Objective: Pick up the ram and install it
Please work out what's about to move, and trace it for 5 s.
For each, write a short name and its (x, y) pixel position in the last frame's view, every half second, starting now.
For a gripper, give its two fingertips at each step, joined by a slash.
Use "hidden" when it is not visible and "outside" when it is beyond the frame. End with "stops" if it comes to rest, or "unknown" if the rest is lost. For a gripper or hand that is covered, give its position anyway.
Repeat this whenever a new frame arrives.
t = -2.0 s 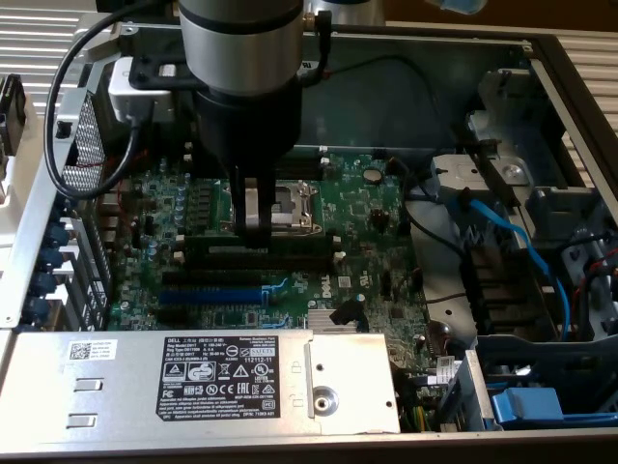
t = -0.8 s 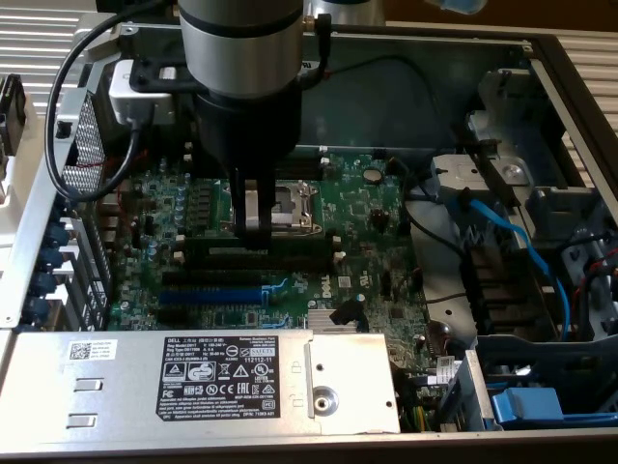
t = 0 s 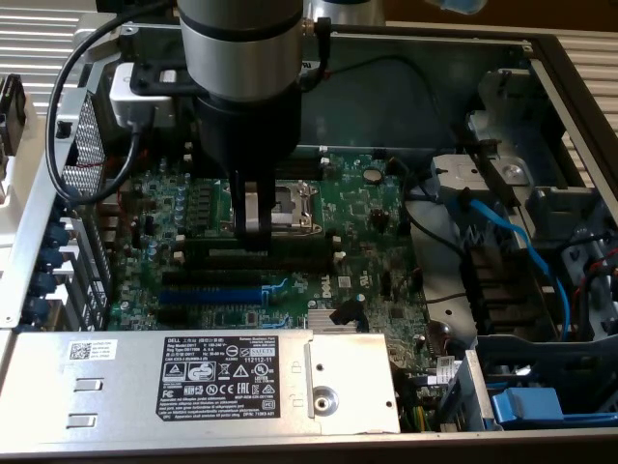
gripper: (257, 244)/(257, 246) (257, 244)/(257, 246) (257, 244)/(257, 246) (256, 244)/(256, 247) (257, 241)/(257, 250) (257, 241)/(257, 250) (257, 237)/(257, 246) (257, 231)/(257, 240) stops

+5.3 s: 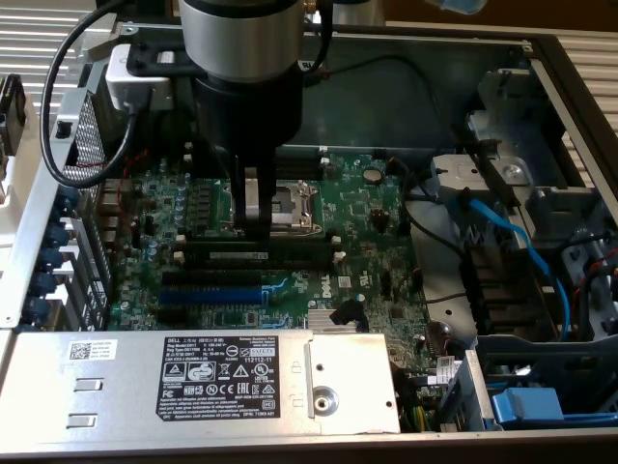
gripper: (257, 234)/(257, 235) (257, 235)/(257, 235) (257, 235)/(257, 235) (266, 235)/(266, 235) (260, 235)/(260, 235) (268, 235)/(268, 235) stops

